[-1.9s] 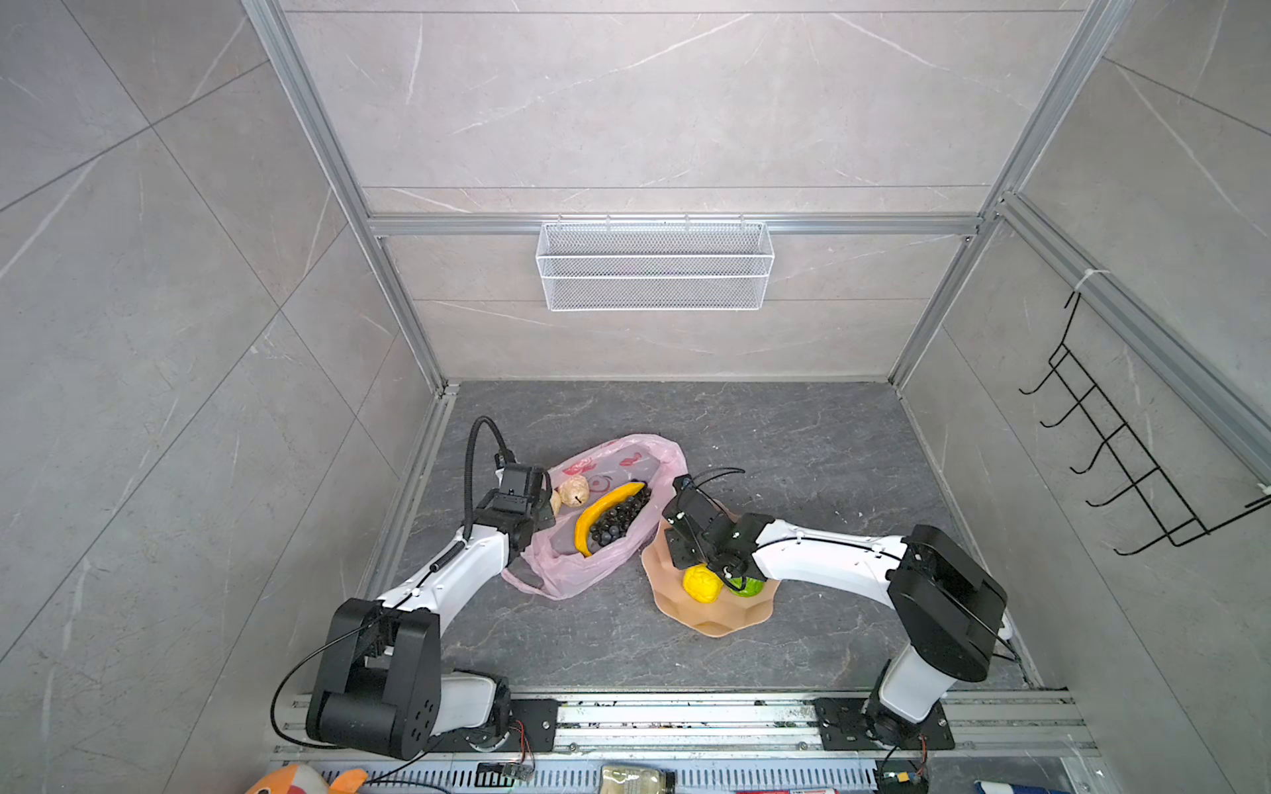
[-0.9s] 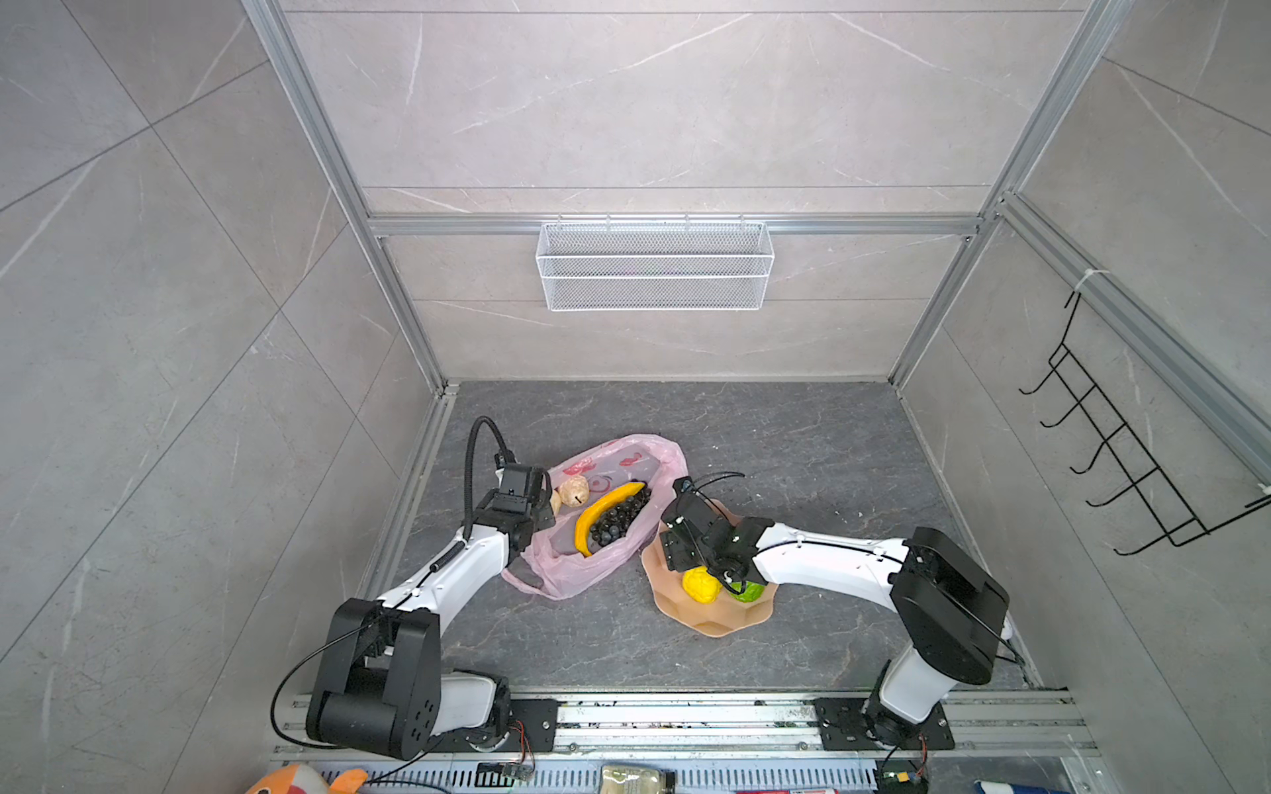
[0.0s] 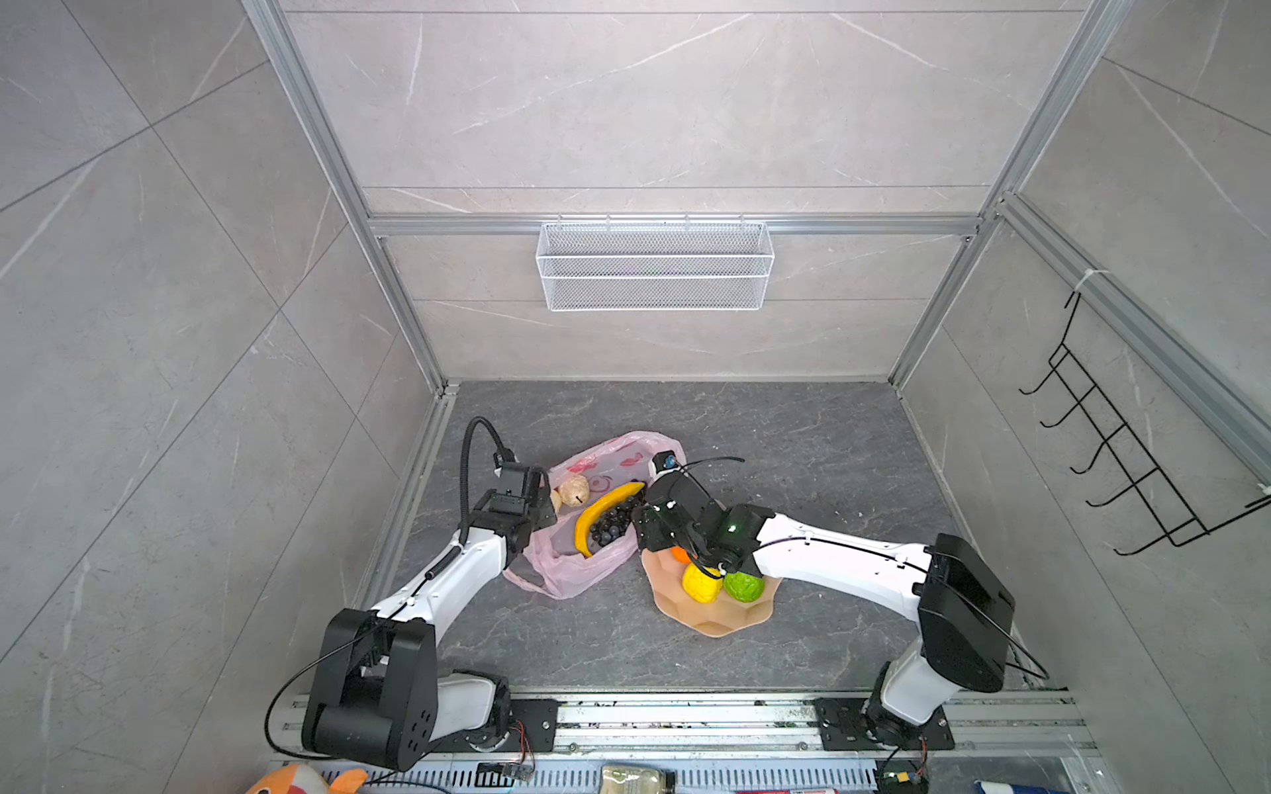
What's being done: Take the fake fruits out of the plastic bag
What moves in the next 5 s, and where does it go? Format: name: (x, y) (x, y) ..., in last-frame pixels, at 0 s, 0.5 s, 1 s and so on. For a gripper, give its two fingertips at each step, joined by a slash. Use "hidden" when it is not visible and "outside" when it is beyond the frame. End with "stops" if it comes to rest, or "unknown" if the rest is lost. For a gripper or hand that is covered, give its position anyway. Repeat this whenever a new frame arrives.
cream round fruit: (552, 502) (552, 503) (550, 505) (548, 506) hidden hidden hidden hidden (568, 500) (608, 513) hidden
left gripper: (548, 510)/(552, 516) (547, 515)/(551, 521) (540, 518)/(544, 524) (528, 517)/(532, 523) (520, 516)/(524, 522) (521, 516)/(525, 522) (524, 516)/(528, 522) (531, 516)/(535, 522) stops
right gripper: (643, 548)/(638, 514) (611, 543)/(604, 506) (576, 536)/(569, 500) (547, 529)/(545, 495) (536, 522)/(537, 491) (531, 515)/(535, 485) (544, 519)/(548, 489) (560, 523)/(562, 491) (562, 520)/(564, 486) (604, 535)/(605, 499) (647, 574)/(643, 540)

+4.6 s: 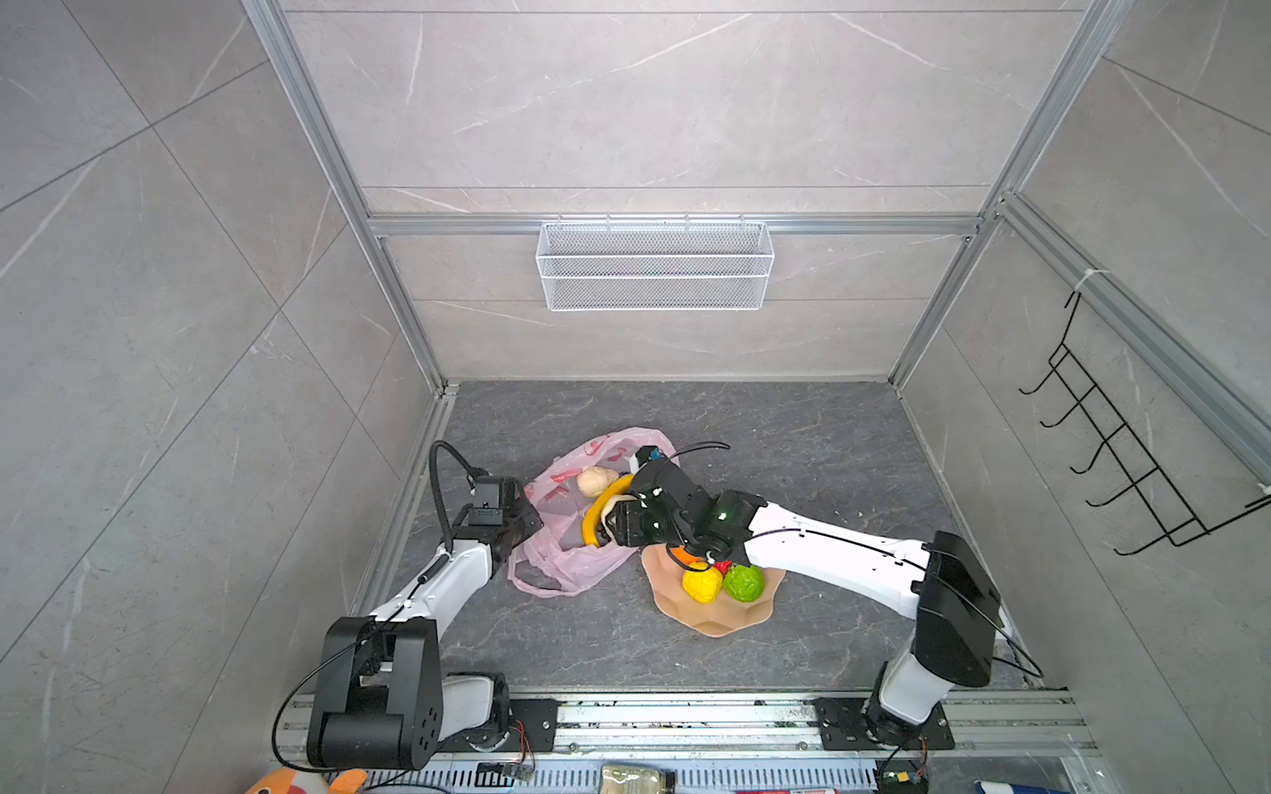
cream round fruit: (618, 516) hidden hidden (683, 588) stops
right gripper: (614, 538)/(614, 502) (655, 583)/(650, 549) (676, 604)/(668, 570) (676, 602)/(660, 570) (669, 600)/(647, 571) (665, 597)/(641, 568) (665, 590)/(642, 561) (663, 588)/(643, 560) (646, 564)/(627, 535) (631, 538)/(614, 510) (620, 510)/(604, 485)

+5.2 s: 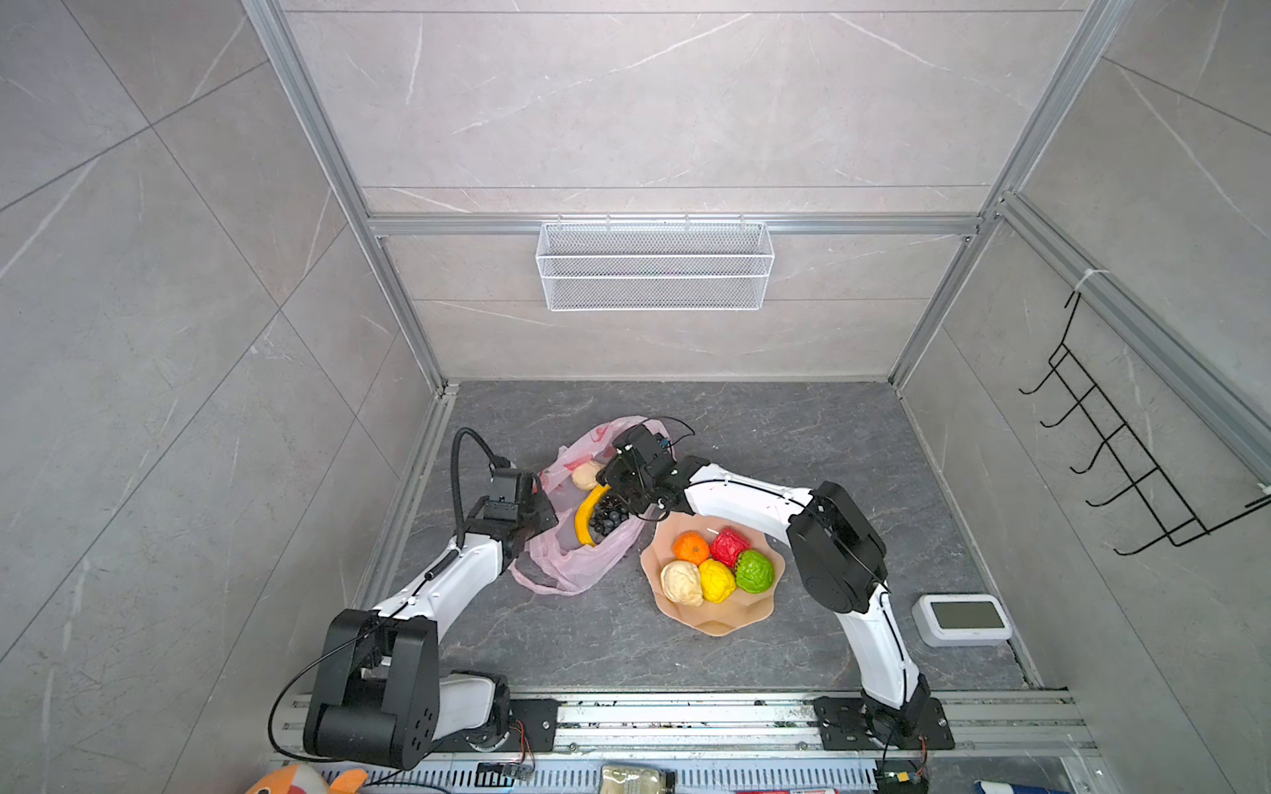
beige round fruit: (588, 474) (588, 474) (588, 474) (585, 472) (580, 468) (582, 469) (584, 480) (609, 490) hidden hidden hidden
right gripper: (616, 498)/(600, 474) (606, 493)/(591, 469) (602, 489)/(588, 463) (596, 484)/(582, 457) (590, 480)/(576, 453) (590, 483)/(576, 455) (592, 496)/(578, 468) (612, 509)/(605, 478) (673, 533)/(678, 501) (681, 535)/(692, 505) (679, 534)/(693, 504)

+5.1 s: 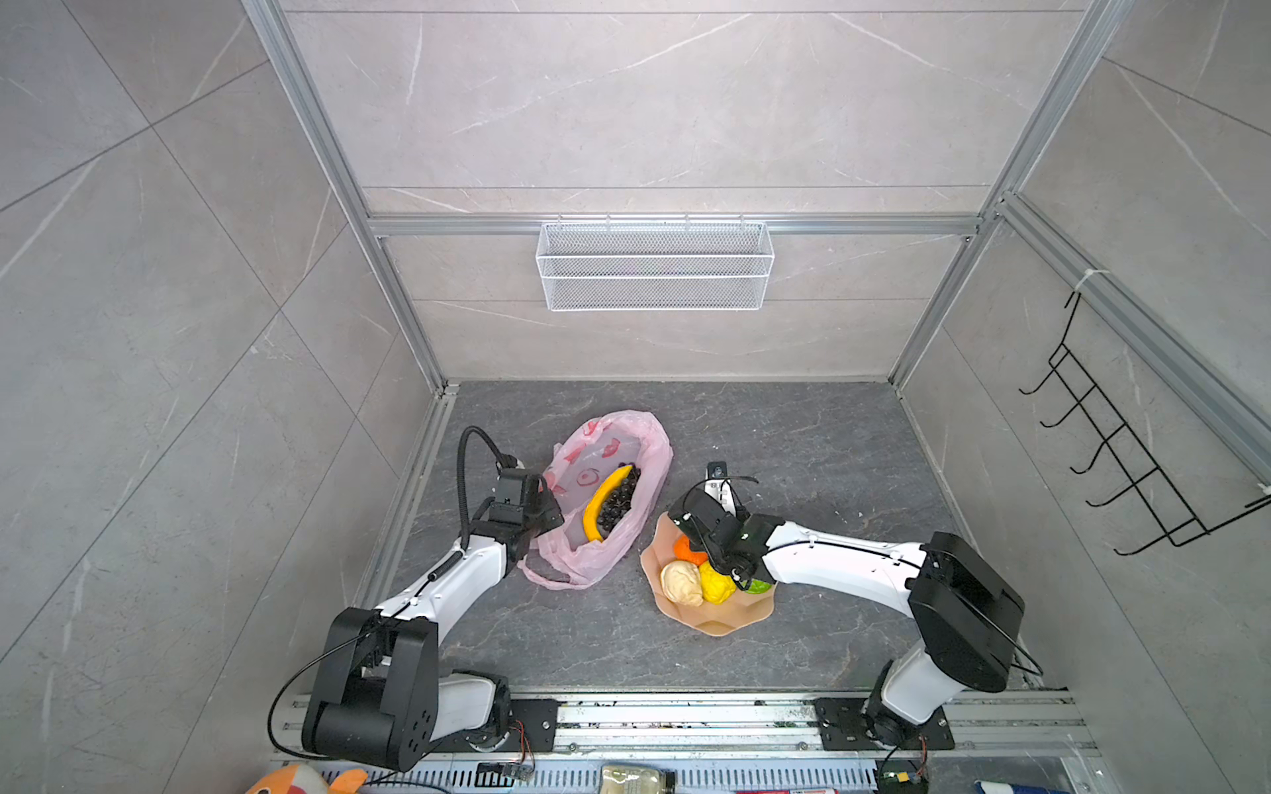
right gripper: (679, 534)/(693, 504) (676, 534)/(692, 506) (679, 537)/(692, 506) (687, 533)/(698, 502) (691, 530)/(707, 504) (689, 536)/(712, 512) (683, 535)/(706, 511) (672, 529)/(689, 504) (617, 531)/(618, 499) (586, 524)/(595, 495) (576, 519)/(593, 495)

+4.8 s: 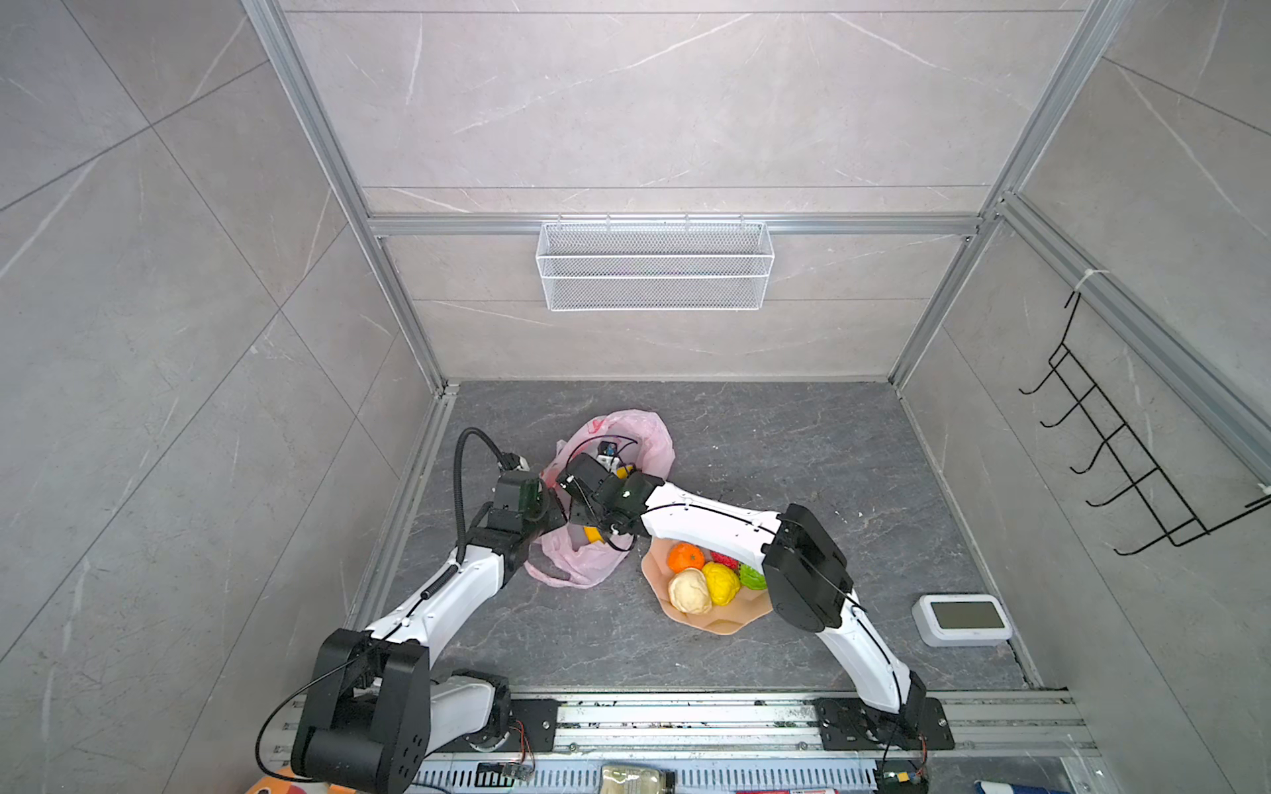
yellow banana: (602, 500) (602, 500) (600, 502) (601, 501) (599, 499) (612, 503) (639, 526) (671, 558) stops
right gripper: (578, 520)/(592, 492) (574, 518)/(596, 498) (576, 512)/(596, 500) (579, 511)/(597, 500) (580, 509)/(598, 500) (592, 515)/(610, 505) (614, 544)/(633, 532) (641, 576)/(661, 562) stops

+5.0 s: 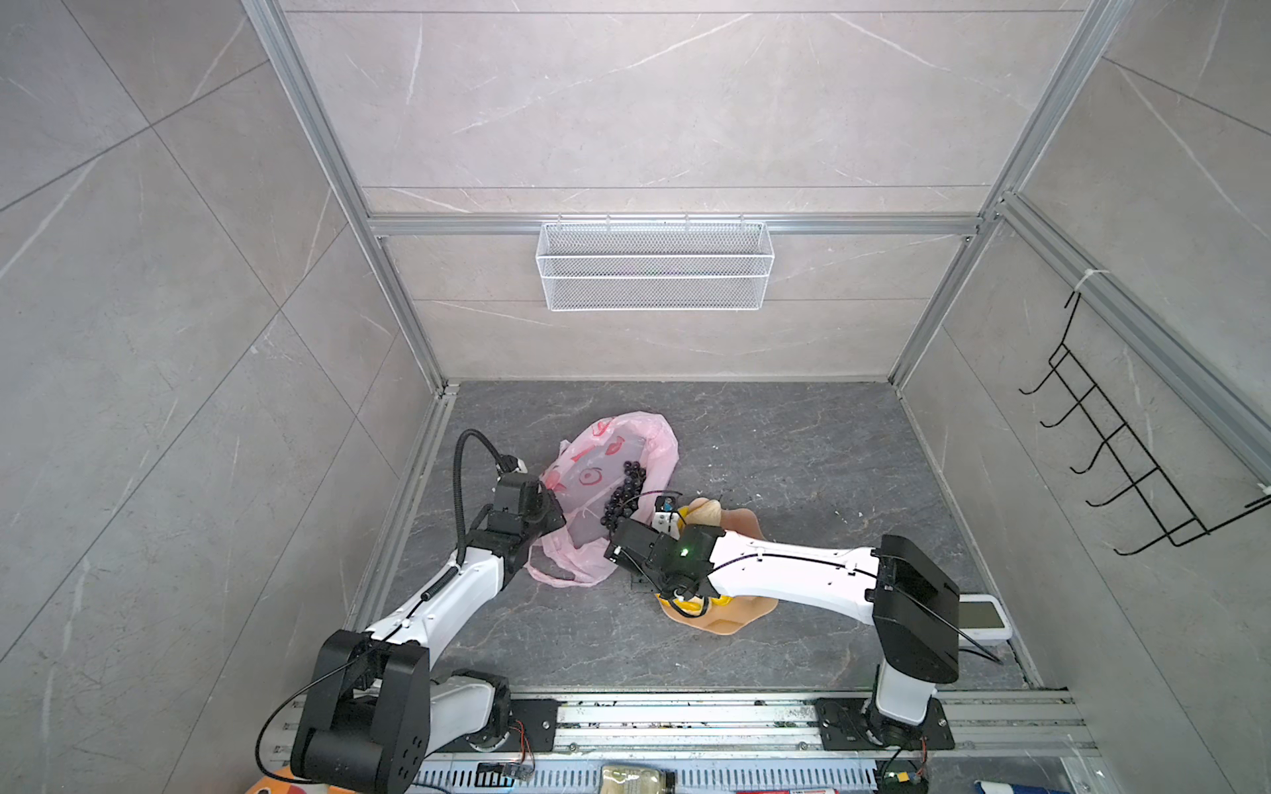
pink plastic bag: (604, 498) (604, 498) (604, 498) (604, 498) (591, 507) (578, 517) stops
dark grape bunch: (624, 496) (624, 496) (624, 496) (624, 496) (608, 504) (593, 512) (584, 517) stops
left gripper: (560, 516)/(564, 522) (560, 516)/(564, 522) (560, 516)/(564, 522) (562, 516)/(566, 522) (560, 529)/(564, 535) (557, 542)/(561, 548) (557, 551)/(561, 557) stops
right gripper: (639, 582)/(665, 566) (639, 582)/(665, 566) (639, 582)/(667, 566) (641, 584)/(669, 568) (616, 563)/(642, 549) (591, 542)/(614, 531) (576, 530)/(598, 521) (576, 530)/(599, 523) (576, 531)/(599, 525) (574, 533)/(596, 528) (566, 534)/(590, 534)

